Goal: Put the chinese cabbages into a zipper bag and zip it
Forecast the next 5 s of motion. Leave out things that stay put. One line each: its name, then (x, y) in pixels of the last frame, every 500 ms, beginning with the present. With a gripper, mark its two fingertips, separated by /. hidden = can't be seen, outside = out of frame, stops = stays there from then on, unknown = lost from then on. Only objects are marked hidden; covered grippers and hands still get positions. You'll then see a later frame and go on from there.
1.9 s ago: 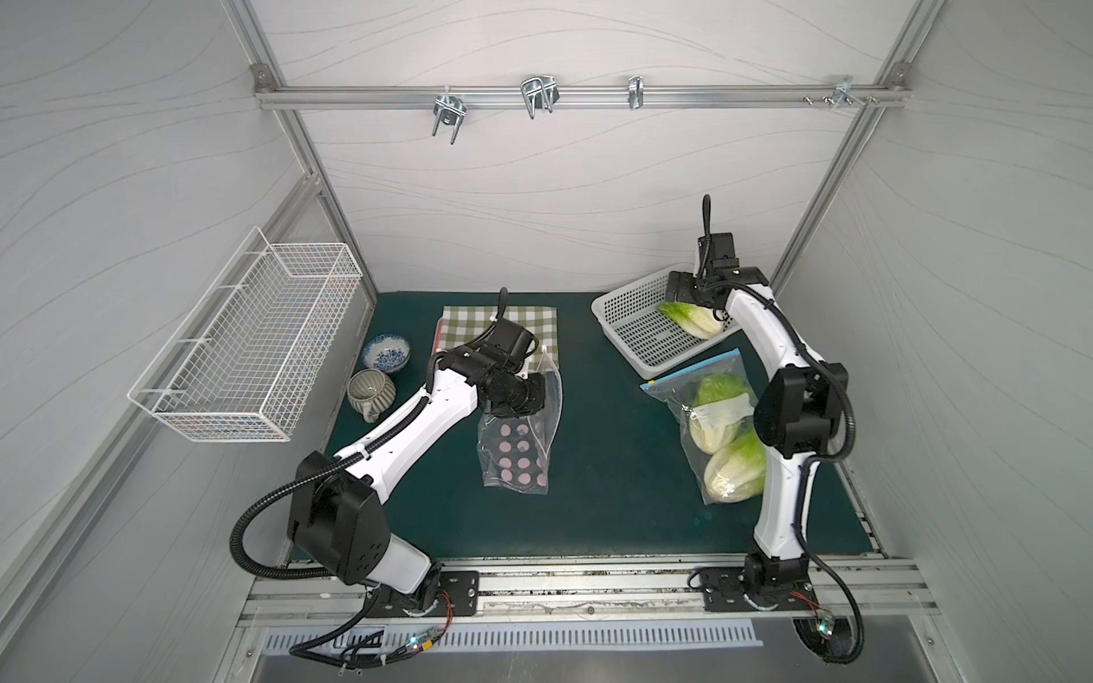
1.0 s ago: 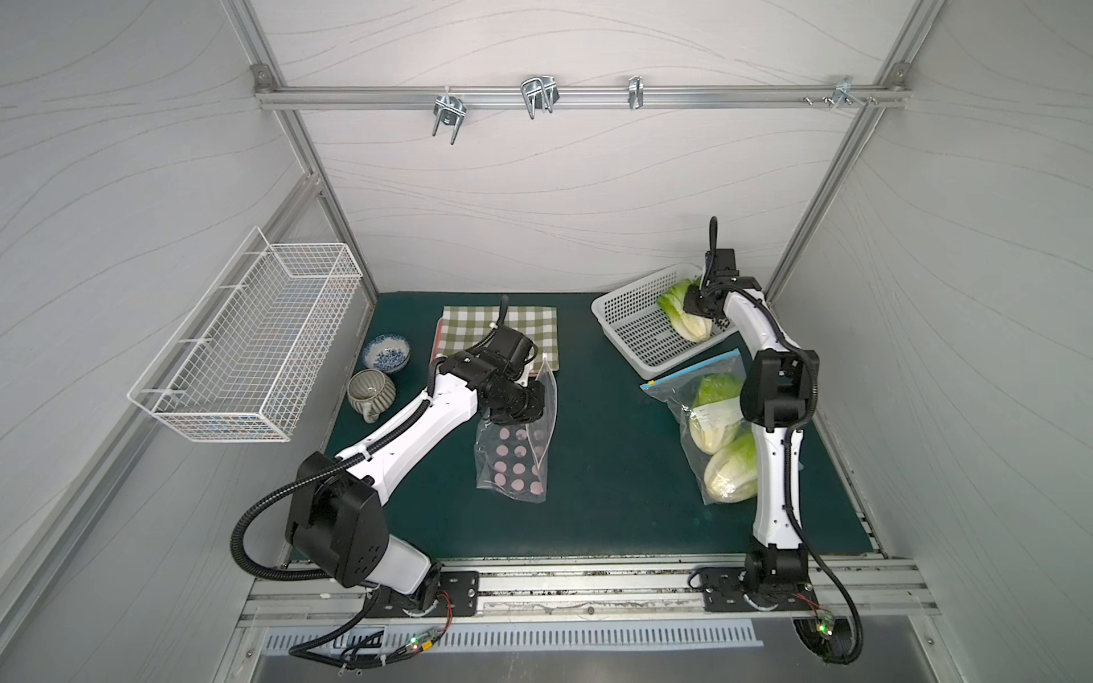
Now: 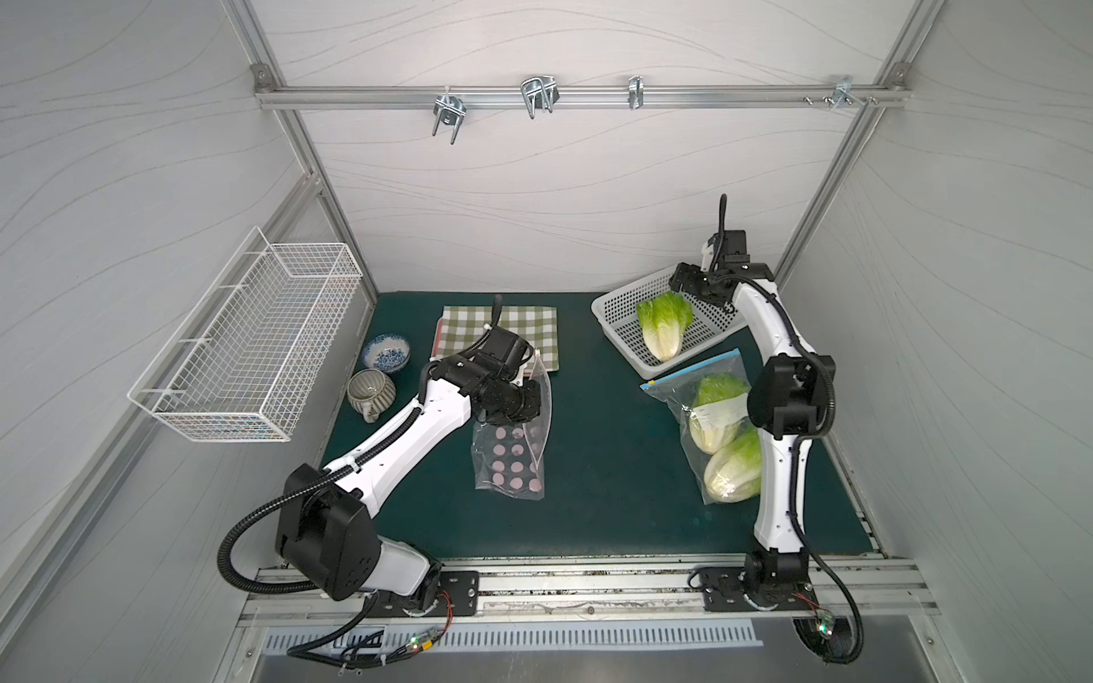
chinese cabbage: (664, 324) (661, 330) (658, 322) (642, 306) (591, 336) (565, 333) (561, 335) (570, 342) (579, 348) (592, 374) (605, 403)
clear zipper bag with pink dots: (512, 435) (511, 435) (507, 436) (508, 428) (518, 419) (527, 423) (530, 420) (528, 413) (526, 405) (532, 410) (538, 418)
robot's left gripper: (535, 412)/(535, 412) (533, 412)/(533, 412) (529, 414)/(530, 414) (530, 402)/(530, 402) (538, 392)/(538, 392) (544, 388)/(544, 388) (552, 396)/(552, 396) (543, 385)/(543, 385) (552, 379)/(553, 379) (559, 392)/(559, 392) (567, 399)/(567, 399)
robot's right gripper: (670, 283)/(700, 293) (655, 317)/(671, 320) (659, 307)/(665, 310) (643, 290)/(649, 292) (596, 316)/(600, 314) (580, 312)/(583, 308) (561, 318)/(564, 313) (565, 345)/(569, 341) (586, 333)/(591, 330) (632, 336)/(637, 337) (597, 382)/(602, 383)

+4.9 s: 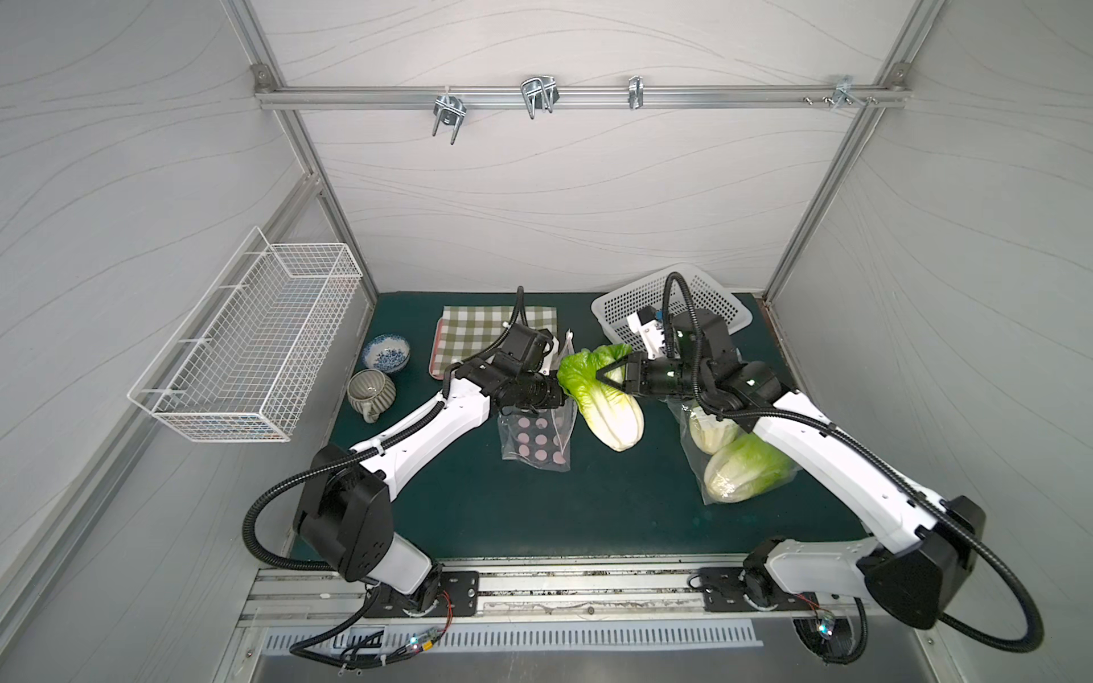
chinese cabbage: (603, 394) (615, 437) (613, 442) (623, 416) (625, 408) (616, 427) (606, 447) (599, 438) (610, 415) (610, 397) (602, 409)
clear zipper bag with pink dots: (536, 415) (545, 432) (545, 437) (542, 432) (539, 428) (537, 428) (535, 427) (534, 425) (534, 412) (525, 412) (518, 415)
robot's left gripper: (568, 395)/(568, 395) (575, 411)/(576, 411) (567, 423)/(574, 423) (572, 417)/(572, 417) (571, 411)/(571, 411) (563, 405)/(563, 405) (580, 403)/(580, 403) (589, 414)/(589, 414) (586, 412)/(586, 412) (562, 401)/(563, 401) (561, 404)/(561, 404)
robot's right gripper: (600, 373)/(604, 375) (610, 416)/(615, 418) (609, 423)/(614, 425) (615, 415)/(620, 417) (599, 376)/(602, 377) (593, 400)/(597, 401) (599, 428)/(605, 427) (594, 411)/(598, 412) (601, 391)/(602, 395) (609, 380)/(612, 382) (614, 385)/(618, 386)

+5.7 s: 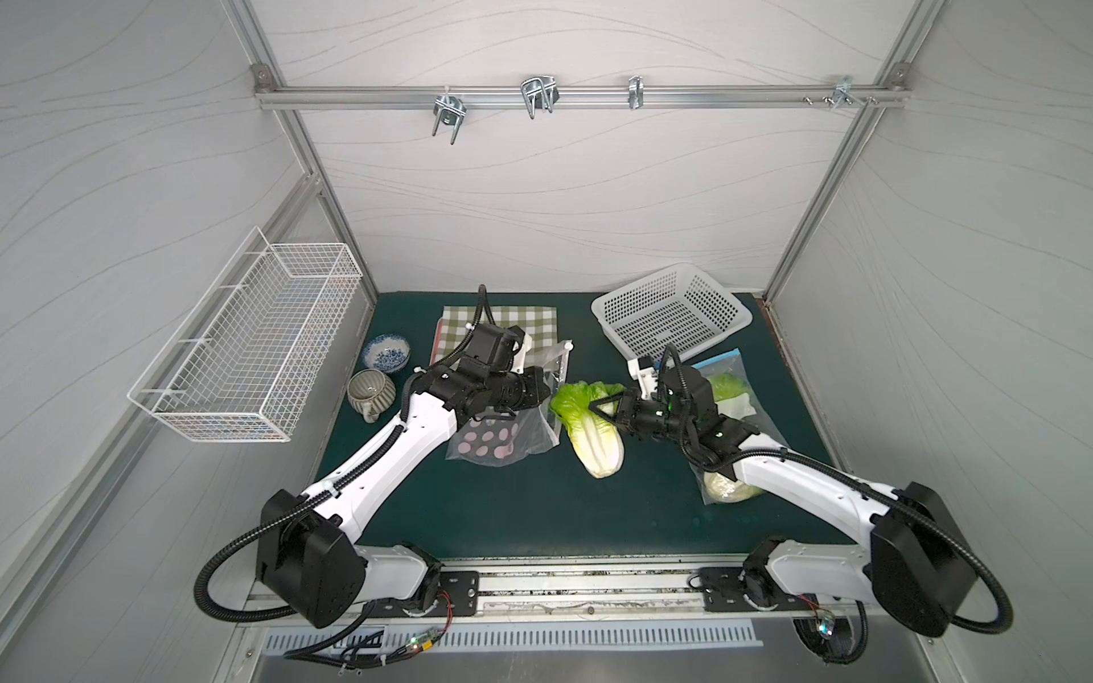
clear zipper bag with pink dots: (509, 418) (510, 425) (510, 431) (505, 437) (506, 451) (511, 446) (517, 440) (528, 434) (543, 422) (555, 407) (547, 416)
robot's left gripper: (550, 392)/(550, 392) (565, 402)/(565, 402) (563, 402)/(563, 402) (567, 396)/(568, 396) (579, 405)/(579, 405) (582, 421)/(583, 421) (584, 425)/(584, 425) (583, 429)/(583, 429) (591, 429)/(592, 430) (586, 426)/(590, 427) (580, 424)/(582, 424)
robot's right gripper: (592, 404)/(594, 407) (606, 398)/(609, 399) (595, 386)/(596, 388) (575, 412)/(578, 413) (589, 419)/(592, 418) (567, 431)/(569, 430) (573, 413)/(575, 416) (583, 404)/(584, 408) (599, 398)/(603, 401) (609, 400)/(614, 403) (599, 406)/(604, 407)

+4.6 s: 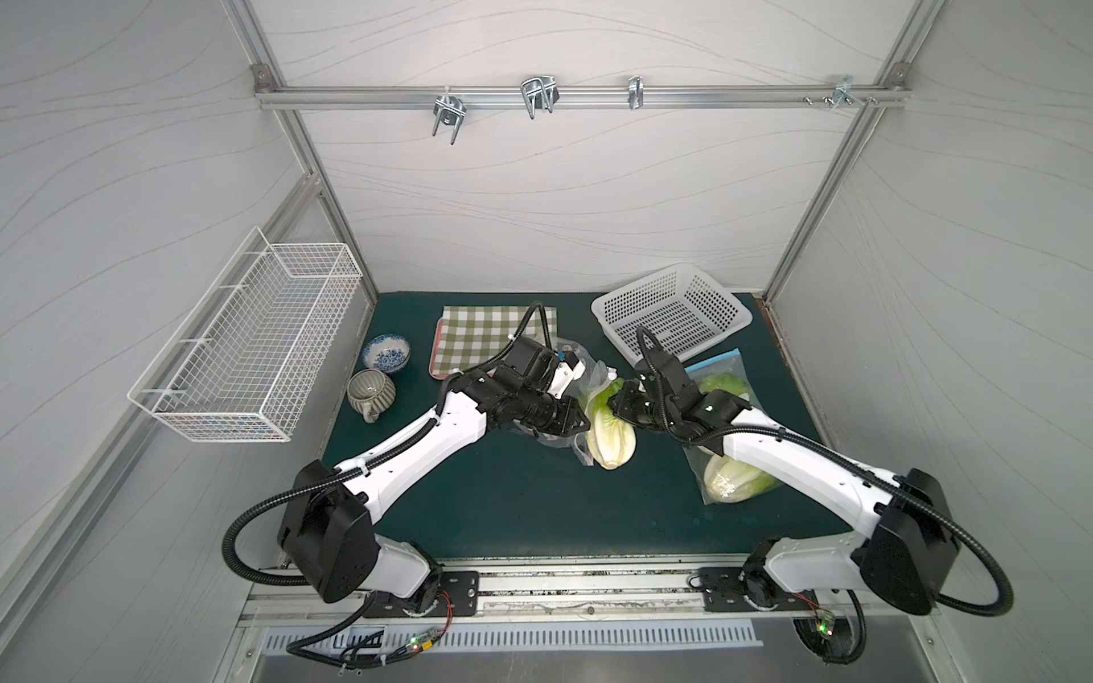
chinese cabbage: (610, 425) (598, 429) (582, 449) (584, 435) (584, 429) (582, 421) (580, 421) (576, 439) (572, 461) stops
clear zipper bag with pink dots: (557, 405) (545, 418) (519, 415) (525, 406) (521, 411) (514, 401) (511, 405) (508, 431) (506, 456) (495, 454) (494, 457)
robot's left gripper: (585, 425)/(590, 426) (578, 421)/(579, 421) (573, 405)/(573, 406) (588, 410)/(588, 410) (590, 428)/(591, 429) (579, 432)/(584, 434) (571, 425)/(583, 431) (559, 433)/(573, 437) (567, 413)/(587, 419) (525, 378)/(547, 379) (541, 387)/(565, 388)
robot's right gripper: (611, 401)/(616, 403) (595, 407)/(600, 408) (574, 431)/(579, 428) (567, 424)/(570, 422) (570, 400)/(572, 401) (569, 386)/(569, 389) (570, 388)/(571, 389) (559, 410)/(562, 408) (566, 439)/(569, 437) (562, 445)/(564, 444) (562, 447)/(565, 445)

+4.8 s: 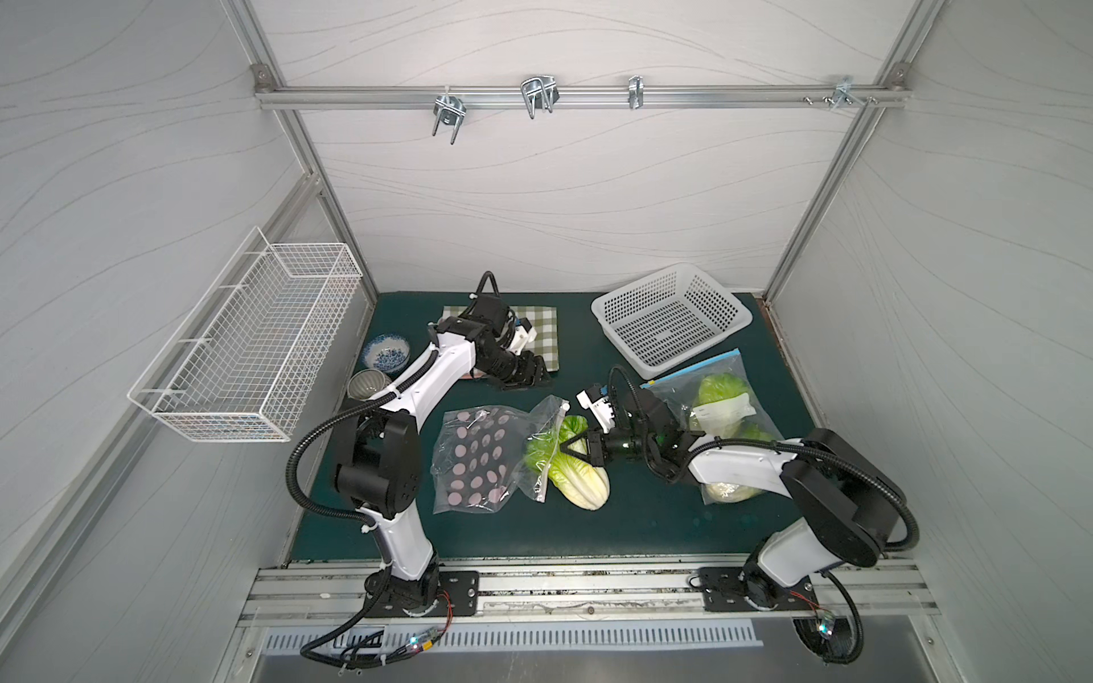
chinese cabbage: (570, 464) (570, 464) (570, 466) (569, 464) (566, 455) (569, 446) (569, 442) (569, 436) (566, 431) (564, 428) (564, 422)
clear zipper bag with pink dots: (494, 456) (494, 458) (494, 454) (502, 432) (526, 411) (542, 390) (545, 377) (542, 376) (539, 374) (536, 373) (525, 380)
robot's left gripper: (530, 386)/(552, 385) (544, 400)/(571, 401) (552, 415)/(567, 416) (566, 406)/(567, 406) (584, 402)/(586, 402) (552, 390)/(572, 386) (494, 436)/(516, 429) (510, 450)/(522, 431) (521, 433)/(525, 419) (530, 427)/(531, 420) (535, 424)/(535, 424)
robot's right gripper: (562, 447)/(565, 445) (562, 448)/(565, 446) (562, 449)/(565, 447) (561, 446)/(564, 444) (562, 432)/(565, 433) (570, 424)/(572, 427) (570, 416)/(573, 419) stops

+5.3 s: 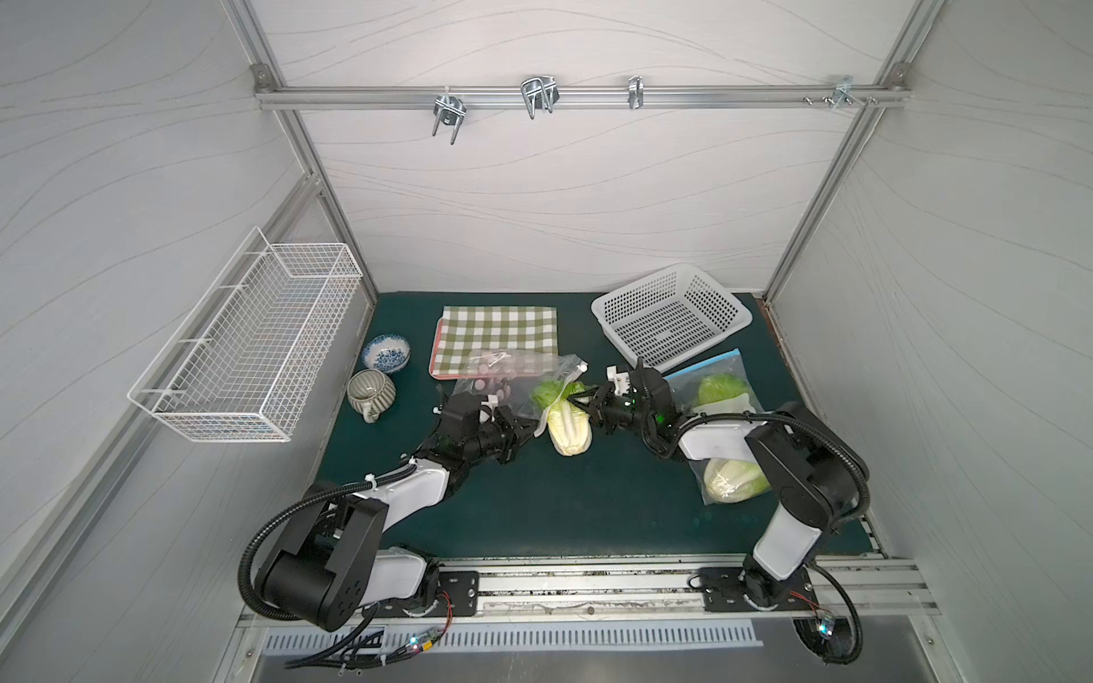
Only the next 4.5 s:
chinese cabbage: (565, 417) (574, 412) (586, 415) (592, 419) (596, 424) (596, 427) (599, 428) (602, 429) (597, 429) (592, 429)
clear zipper bag with pink dots: (514, 389) (517, 412) (528, 447) (531, 438) (530, 439) (528, 439) (529, 439) (534, 440) (527, 439) (523, 435)
robot's left gripper: (540, 424)/(540, 424) (559, 434)/(560, 433) (582, 452)/(582, 452) (583, 467)/(590, 462) (565, 443)/(579, 440) (569, 435)/(587, 435) (579, 439)/(591, 439) (589, 441)/(589, 441) (581, 437)/(582, 437) (578, 438)/(579, 438)
robot's right gripper: (571, 397)/(572, 401) (580, 390)/(582, 394) (594, 394)/(597, 397) (600, 397)/(604, 401) (603, 404)/(607, 407) (601, 406)/(605, 409) (602, 406)/(606, 408) (603, 406)/(607, 408) (600, 401)/(616, 409) (599, 424)/(610, 431)

